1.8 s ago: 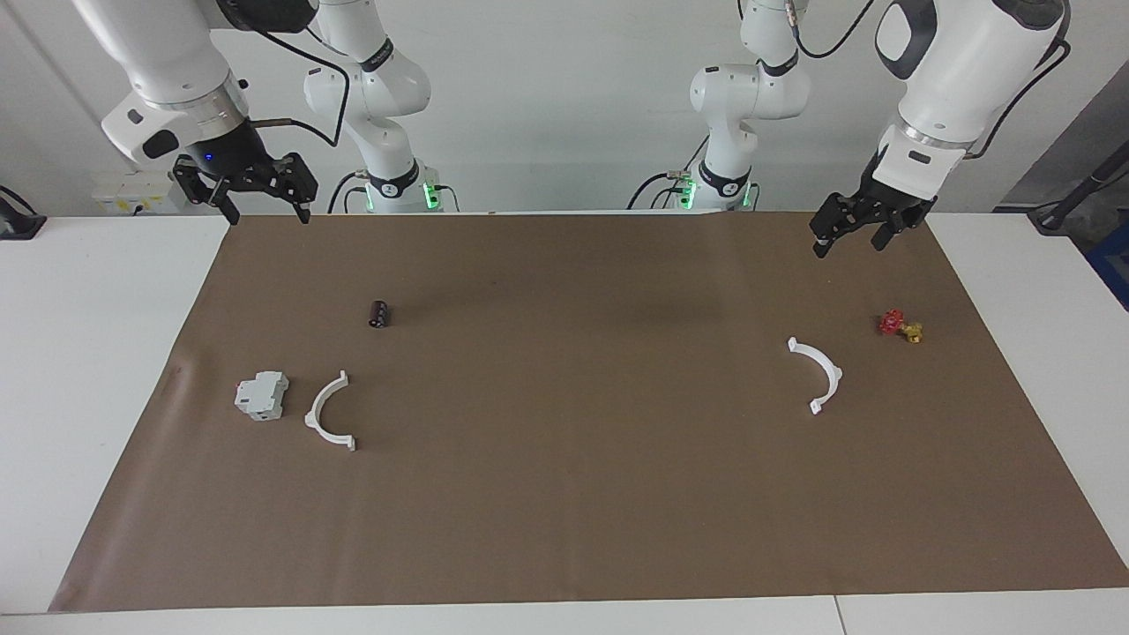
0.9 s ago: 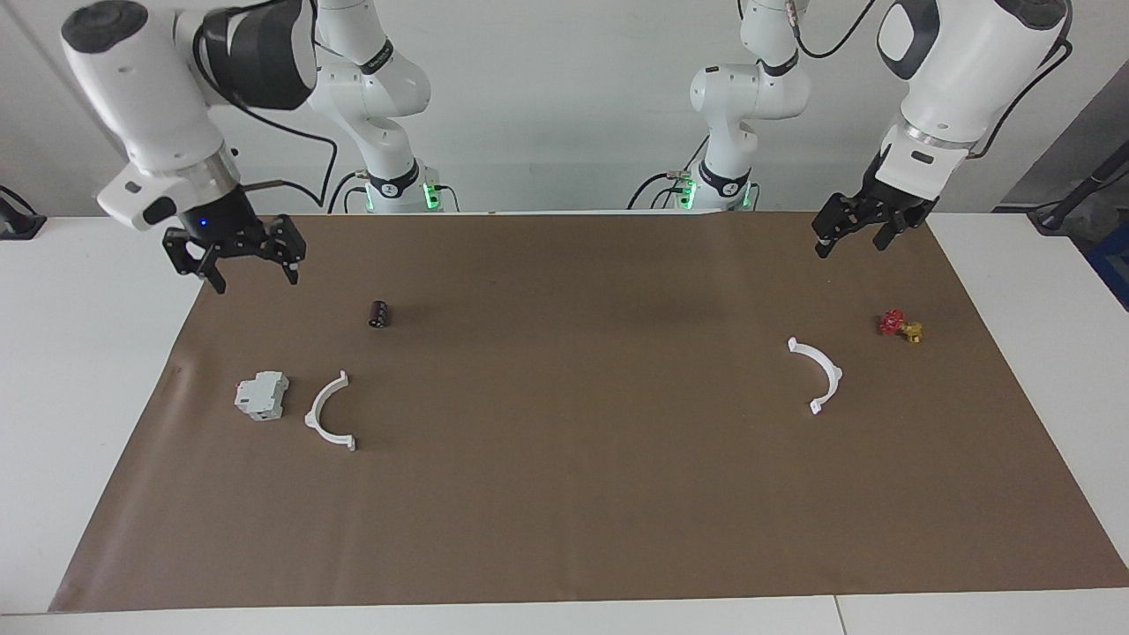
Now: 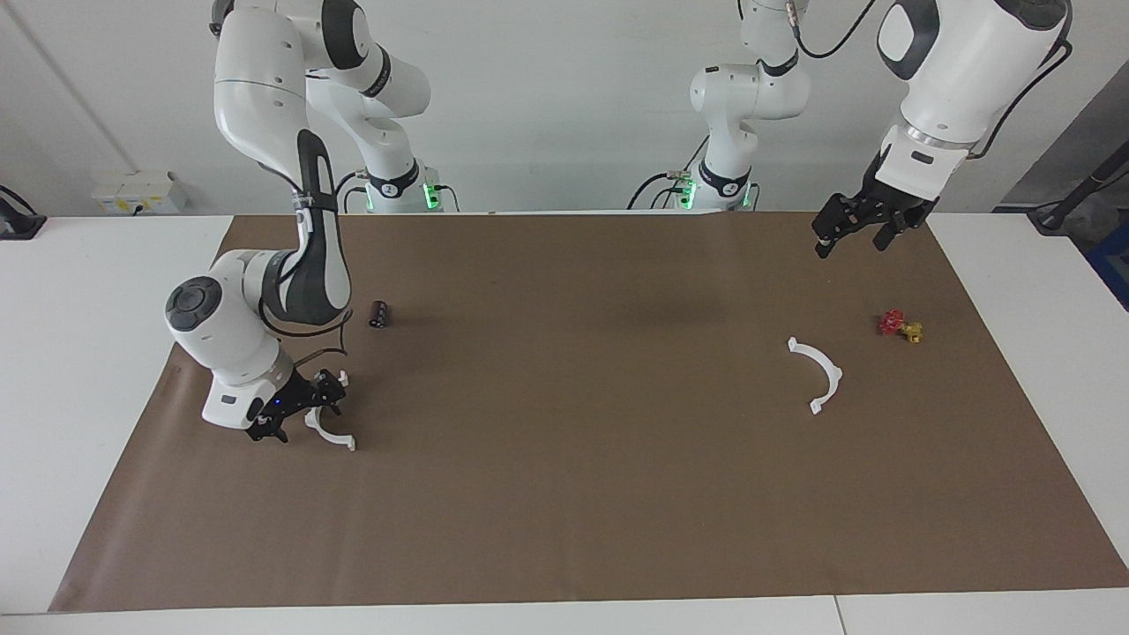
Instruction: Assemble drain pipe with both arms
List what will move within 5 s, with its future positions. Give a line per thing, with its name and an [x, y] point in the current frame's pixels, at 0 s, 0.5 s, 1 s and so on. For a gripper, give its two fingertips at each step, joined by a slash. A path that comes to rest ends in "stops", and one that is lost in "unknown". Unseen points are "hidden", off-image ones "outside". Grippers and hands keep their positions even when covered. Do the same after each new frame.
white half-ring pipe clamp: [328, 411] [328, 411] [335, 409] [423, 398] [516, 380] [554, 374] [563, 371] [572, 369] stops
robot's left gripper: [825, 253]/[879, 245] [825, 253]/[879, 245] [825, 253]/[879, 245] [825, 254]/[879, 245] [825, 254]/[879, 246] [824, 254]/[879, 246] [824, 254]/[878, 246] [824, 254]/[878, 246] [824, 257]/[878, 249] [811, 298]/[861, 289] [821, 345]/[867, 338]
robot's right gripper: [285, 437]/[334, 413] [294, 431]/[328, 414] [316, 428]/[327, 422] [411, 407]/[422, 404] [519, 374]/[530, 374] [532, 377]/[543, 377] [543, 375]/[554, 374] [554, 375]/[565, 374] [543, 371]/[581, 368] [437, 338]/[495, 338] [296, 281]/[360, 281]

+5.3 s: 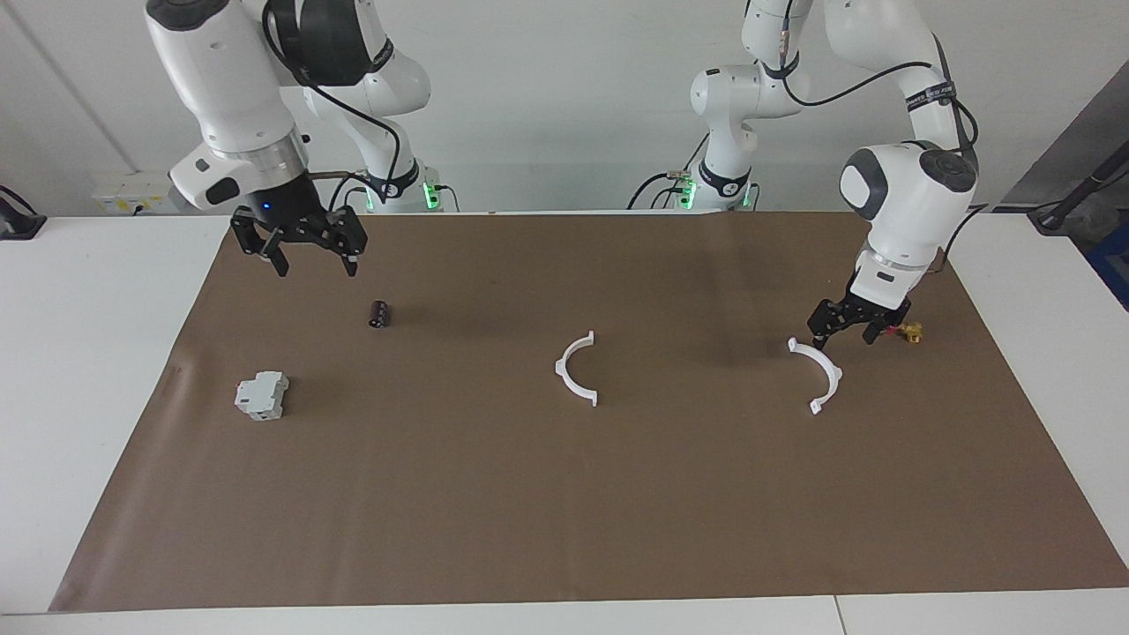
white half-ring pipe clamp: [817, 374] [817, 374] [817, 374] [816, 374] [815, 374] [763, 378] [677, 366] [626, 362] [622, 362] stops
robot's left gripper: [820, 355]/[866, 349] [823, 368]/[865, 359] [815, 378]/[850, 362] [814, 379]/[848, 363] [822, 378]/[831, 374] [742, 375]/[751, 372] [680, 363]/[690, 361] [636, 362]/[645, 360] [631, 362]/[641, 360] stops
robot's right gripper: [242, 238]/[305, 241] [216, 225]/[278, 231] [234, 233]/[299, 234] stops

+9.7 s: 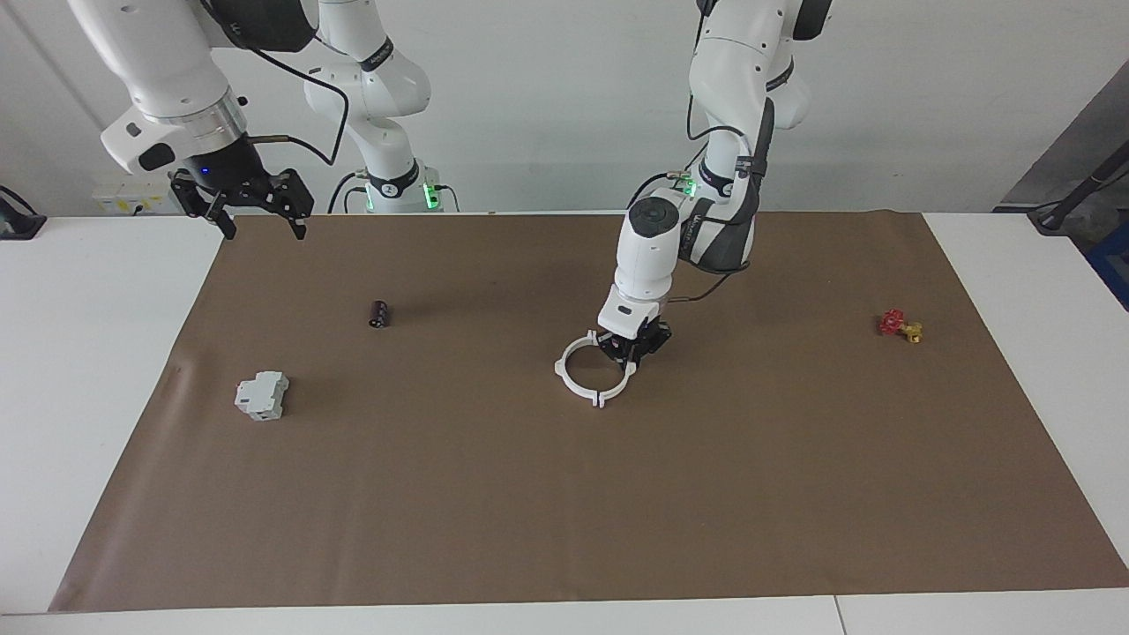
robot's left gripper: [624, 368]/[634, 366] [623, 368]/[635, 365] [609, 367]/[653, 359] [611, 368]/[655, 359] [638, 357]/[685, 344] [742, 323]/[794, 312] [848, 302]/[904, 297] [856, 296]/[911, 296] [847, 264]/[904, 266] [808, 241]/[869, 244] [815, 245]/[876, 246]

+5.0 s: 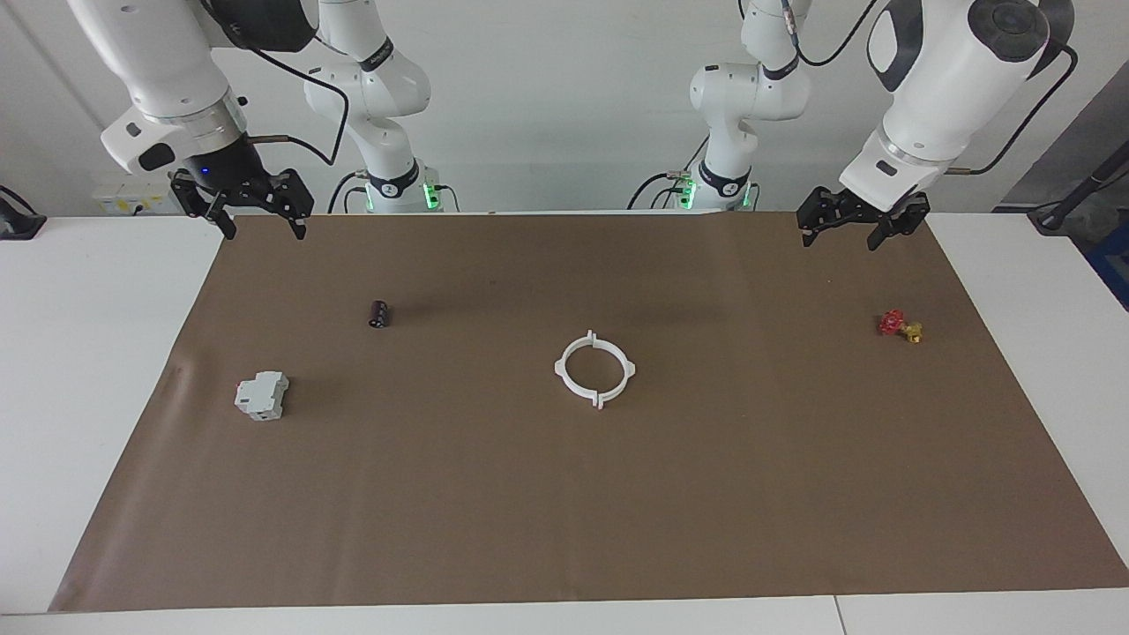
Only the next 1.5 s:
robot's left gripper: [814, 244]/[875, 246] [818, 265]/[878, 266] stops

